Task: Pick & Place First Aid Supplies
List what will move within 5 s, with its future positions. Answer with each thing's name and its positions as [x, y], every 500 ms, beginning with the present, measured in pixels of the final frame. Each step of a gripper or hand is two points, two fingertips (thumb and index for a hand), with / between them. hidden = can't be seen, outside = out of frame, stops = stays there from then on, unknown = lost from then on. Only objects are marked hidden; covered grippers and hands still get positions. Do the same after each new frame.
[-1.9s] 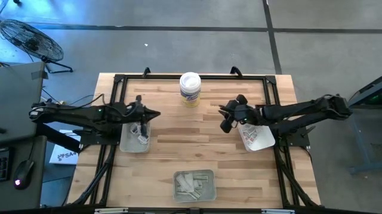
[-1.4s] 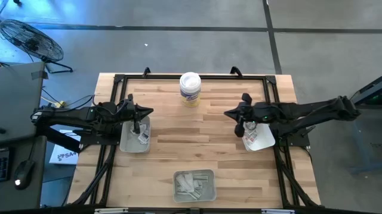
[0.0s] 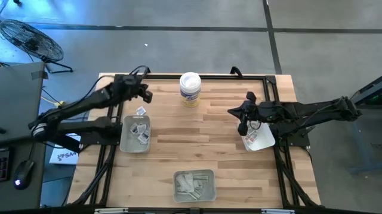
small white sachet: [141, 111] [141, 111] [141, 111] [141, 111] [146, 106] [149, 105] [149, 104] [148, 104] [147, 103] hidden [131, 130]
robot's left gripper: [148, 84]/[149, 85] [137, 95]/[141, 97] [137, 105]/[140, 107] [136, 107]/[140, 109] [144, 102]/[148, 104] [149, 98]/[153, 101] [144, 101]/[148, 103] [144, 103]/[148, 104] [146, 101]/[147, 102] [153, 105]/[153, 105] [133, 129]/[133, 129]
robot's right gripper: [227, 111]/[227, 111] [229, 108]/[229, 107] [228, 96]/[229, 96] [231, 87]/[231, 87] [231, 88]/[231, 88] [230, 90]/[230, 90] [230, 90]/[230, 90] [230, 91]/[230, 91] stops

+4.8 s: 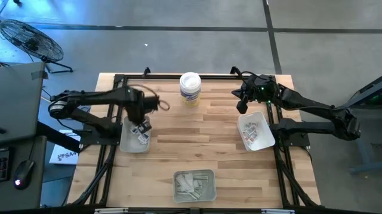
robot's left gripper: [140, 121]/[140, 121] [126, 131]/[126, 131] [125, 124]/[128, 128] [132, 116]/[135, 121] [157, 112]/[159, 117] [169, 105]/[171, 111] [181, 103]/[182, 110] stops
robot's right gripper: [231, 93]/[231, 92] [233, 95]/[233, 95] [232, 94]/[232, 94] [229, 96]/[229, 96] [231, 95]/[232, 95] [232, 99]/[232, 99] [230, 103]/[230, 103] [229, 105]/[229, 105] [238, 109]/[238, 109] [241, 112]/[241, 112] [243, 113]/[243, 112]

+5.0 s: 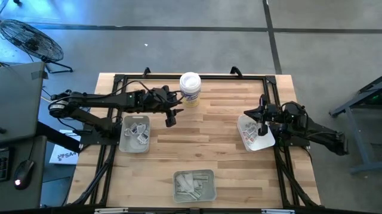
robot's left gripper: [182, 102]/[183, 108] [182, 102]/[183, 108] [182, 103]/[184, 109] [183, 105]/[184, 110] [175, 108]/[175, 109] [161, 115]/[161, 115] [146, 114]/[146, 115] [151, 113]/[151, 114] stops
robot's right gripper: [243, 113]/[243, 112] [243, 113]/[243, 113] [240, 114]/[240, 114] [240, 113]/[240, 113] [240, 113]/[240, 113] [240, 112]/[240, 112] [240, 112]/[240, 112] [240, 112]/[240, 112] [240, 112]/[240, 112] [239, 120]/[239, 120] [239, 120]/[239, 120]

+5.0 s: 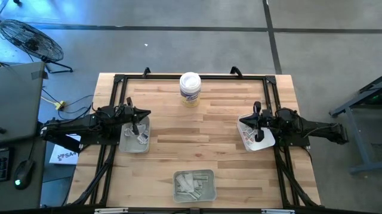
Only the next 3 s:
human hand: outside [12, 204]/[1, 202] [19, 197]/[9, 191] [26, 189]/[16, 180] [30, 184]/[20, 174] stops

